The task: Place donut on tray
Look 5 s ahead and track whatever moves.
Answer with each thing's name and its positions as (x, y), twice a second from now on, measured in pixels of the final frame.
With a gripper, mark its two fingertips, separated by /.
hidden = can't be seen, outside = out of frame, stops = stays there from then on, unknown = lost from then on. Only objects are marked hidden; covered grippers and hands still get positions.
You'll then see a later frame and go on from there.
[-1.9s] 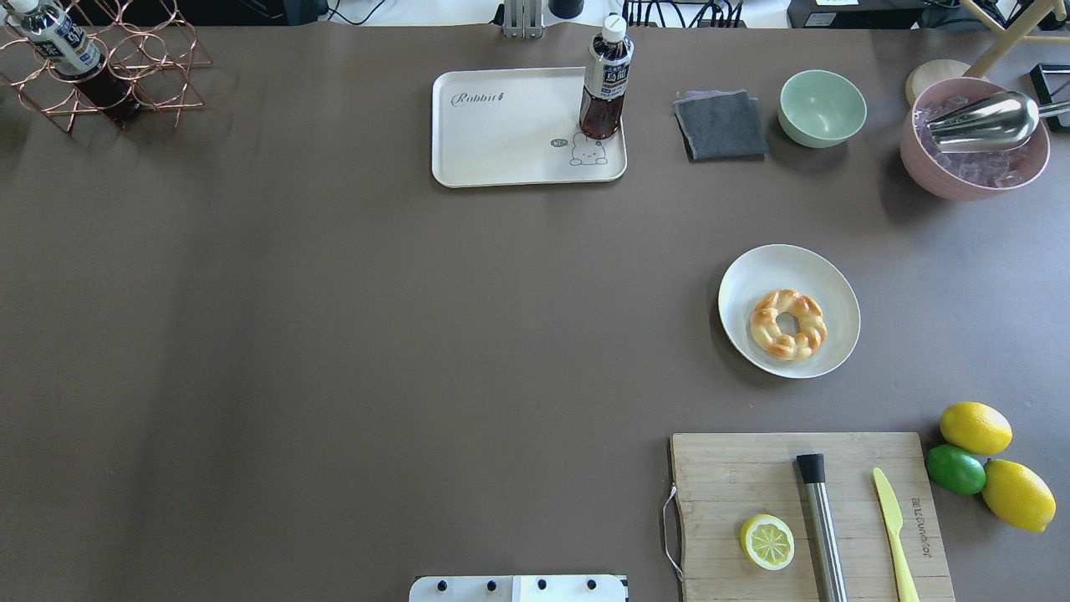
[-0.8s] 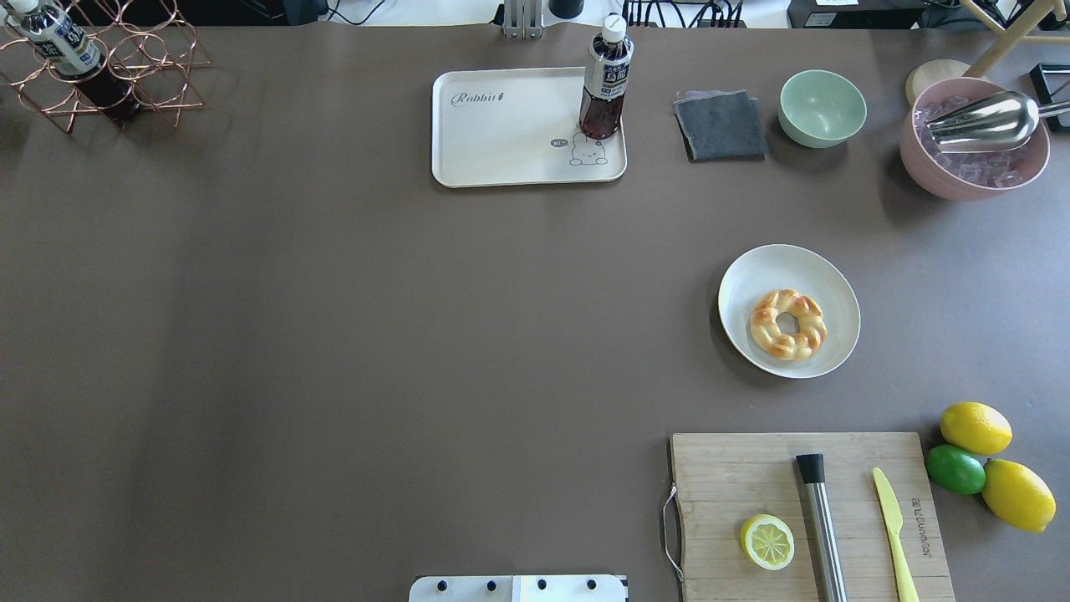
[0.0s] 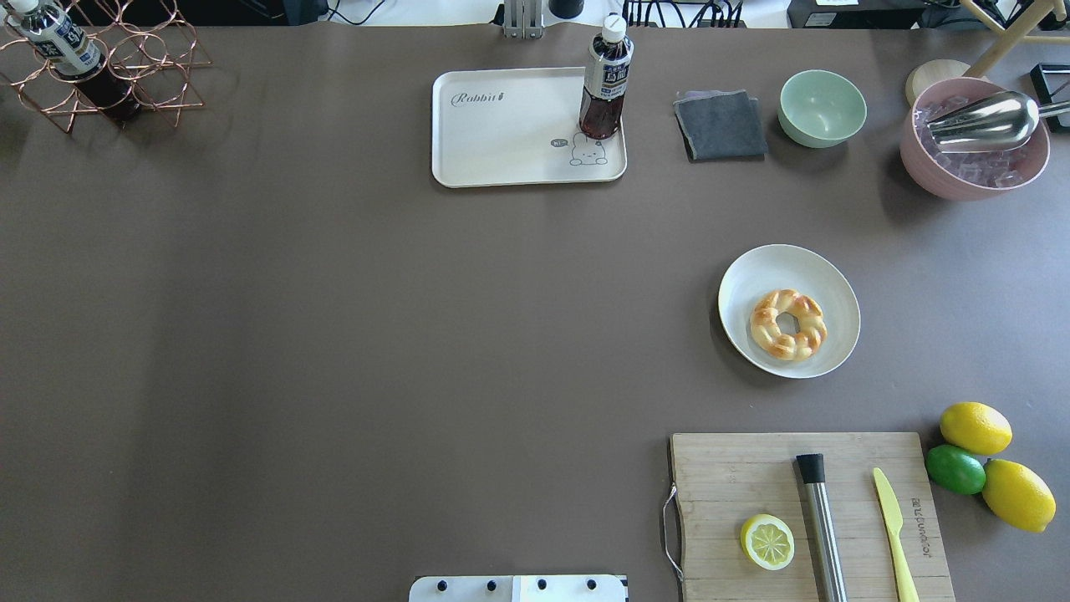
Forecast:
white round plate: (789, 311) (789, 311) (789, 311) (789, 311) (789, 311) (789, 311) (787, 311) (768, 311) (763, 274) (691, 250) (614, 227)
golden twisted donut: (787, 324) (787, 324) (787, 324) (787, 324) (787, 324) (787, 324) (785, 325) (766, 324) (760, 289) (688, 265) (613, 243)
robot's left gripper: outside outside outside outside outside outside outside outside outside outside outside/(38, 131)
robot's right gripper: outside outside outside (935, 243)/(993, 238) (861, 282)/(910, 275) (824, 298)/(873, 291) (821, 299)/(854, 295) (830, 295)/(831, 295) (827, 264)/(828, 264) (764, 231)/(765, 231) (689, 223)/(690, 223)

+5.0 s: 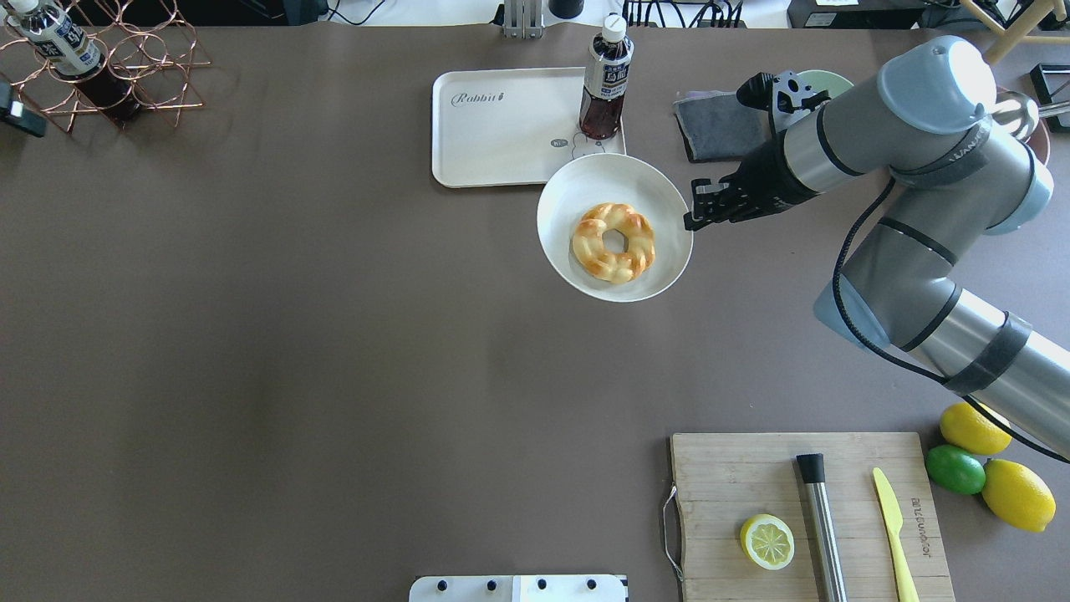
white round plate: (615, 227) (581, 228) (549, 230) (521, 229) (505, 227) (499, 226) (495, 224) (498, 221) (497, 225) (478, 213) (471, 185)
golden twisted donut: (614, 242) (579, 244) (547, 244) (519, 243) (504, 242) (498, 241) (493, 241) (496, 238) (512, 246) (496, 233) (490, 202)
robot's left gripper: outside/(31, 131) (186, 160)/(241, 143) (332, 201)/(390, 182) (374, 218)/(434, 196) (397, 241)/(455, 223) (412, 242)/(450, 230) (417, 240)/(447, 231) (432, 236)/(436, 234) (431, 238)/(435, 237) (416, 230)/(421, 229) (406, 200)/(410, 198)
robot's right gripper: (690, 223)/(691, 223) (654, 224)/(655, 225) (624, 230)/(625, 230) (592, 226)/(594, 227) (584, 226)/(585, 226) (579, 225)/(581, 225) (574, 224)/(576, 224) (576, 223)/(577, 223) (563, 218)/(591, 221) (567, 196)/(631, 206) (590, 184)/(655, 197)

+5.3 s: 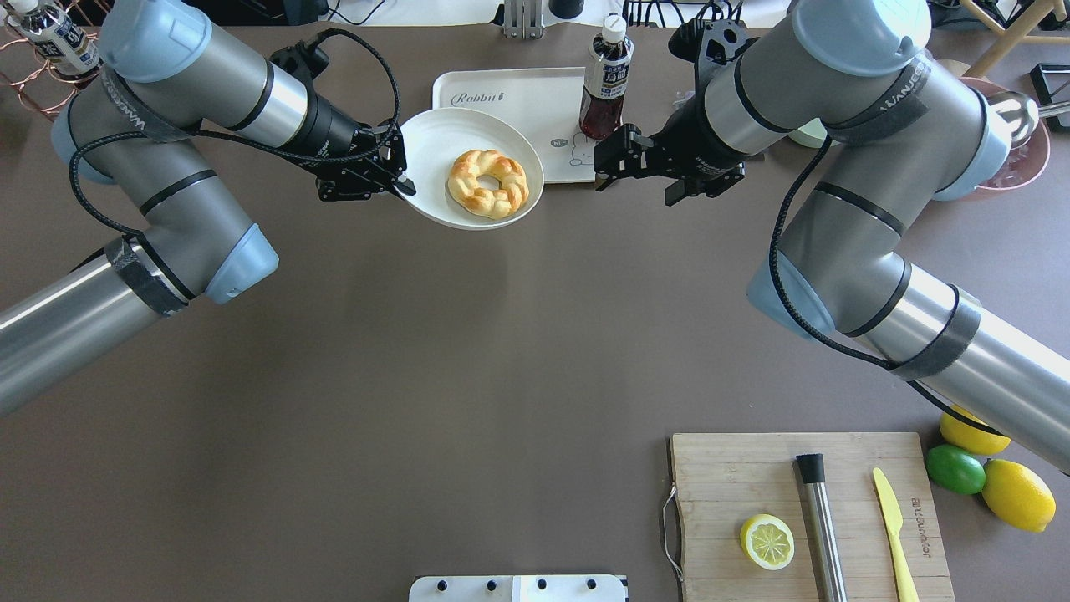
white round plate: (468, 169) (479, 134) (482, 117) (485, 117) stops
golden twisted donut: (488, 184) (499, 143) (502, 124) (506, 121) (510, 119) stops
robot's left gripper: (409, 193)/(413, 191) (433, 164)/(436, 161) (445, 157)/(448, 154) (462, 156)/(464, 152) (461, 157)/(465, 151) (457, 162)/(480, 120) (399, 145)/(433, 97) (243, 127)/(286, 85) (44, 135)/(100, 110) outside outside
robot's right gripper: (599, 184)/(663, 197) (622, 185)/(687, 200) (641, 178)/(705, 194) (645, 175)/(709, 190) (645, 175)/(709, 190) (646, 174)/(710, 189) (651, 174)/(714, 189) (739, 151)/(804, 158) (929, 166)/(999, 157) outside outside

